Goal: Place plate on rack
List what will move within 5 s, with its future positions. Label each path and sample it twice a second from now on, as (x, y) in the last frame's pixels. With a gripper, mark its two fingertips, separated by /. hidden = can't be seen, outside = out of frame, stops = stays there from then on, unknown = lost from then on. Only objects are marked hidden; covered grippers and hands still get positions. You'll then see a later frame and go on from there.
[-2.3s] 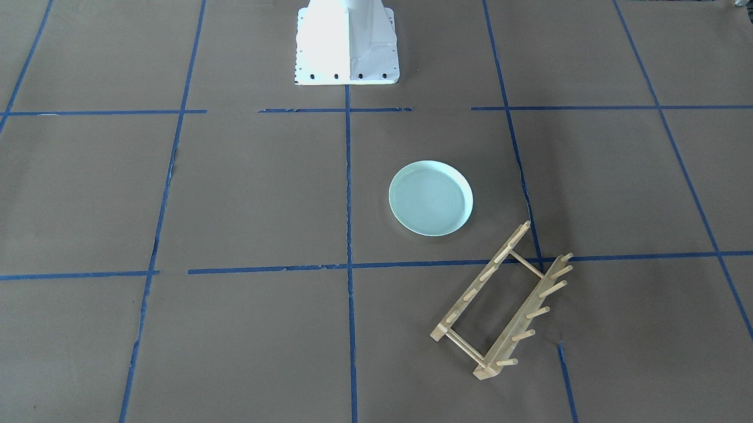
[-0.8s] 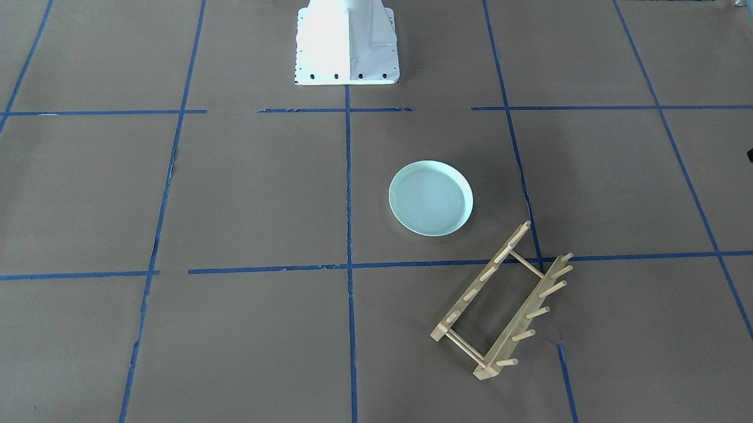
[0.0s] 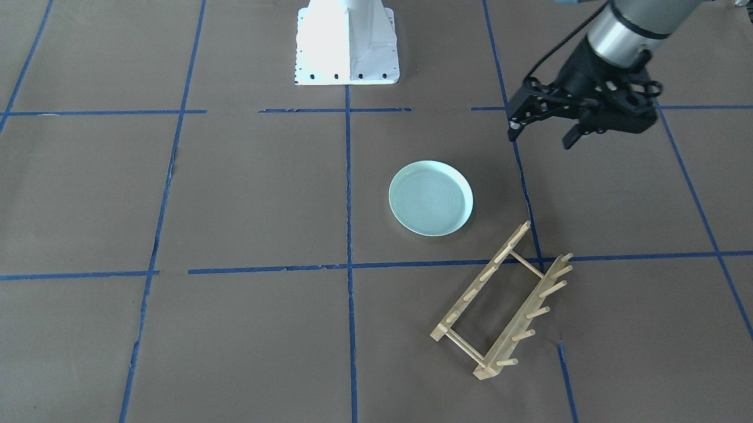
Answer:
light green plate: (431, 199) (431, 199) (431, 199) (431, 199) (431, 199) (430, 196) (430, 192) (429, 188) (445, 175) (462, 163) (478, 159)
robot's left gripper: (561, 146)/(511, 139) (469, 152)/(421, 148) (427, 169)/(383, 168) (408, 187)/(368, 185) (409, 193)/(371, 190) (407, 195)/(377, 193) (396, 195)/(387, 195) (391, 184)/(389, 184) (416, 160)/(414, 160) (440, 131)/(438, 131) (440, 123)/(438, 123)

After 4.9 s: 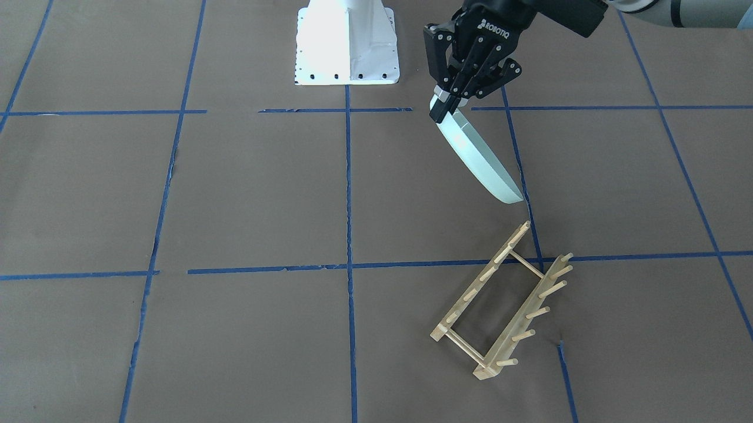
light green plate: (476, 154) (488, 192) (500, 231) (511, 266) (522, 296) (520, 306) (514, 310) (506, 317) (499, 324) (495, 327) (494, 328)
robot's left gripper: (439, 123)/(437, 122) (460, 132)/(459, 131) (499, 189)/(499, 188) (537, 260)/(537, 260) (545, 289)/(546, 289) (541, 298)/(541, 297) (534, 301)/(535, 301) (526, 307)/(527, 308) (521, 308)/(525, 309) (520, 299)/(533, 300) (525, 294)/(525, 289)

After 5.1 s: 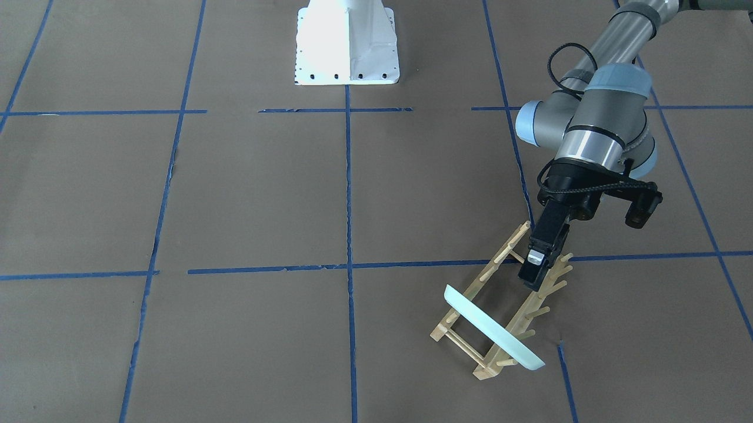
robot's left gripper: (530, 292)/(525, 285) (588, 273)/(551, 258) (650, 268)/(597, 258) (699, 268)/(641, 261) outside/(722, 240) outside outside outside outside outside outside

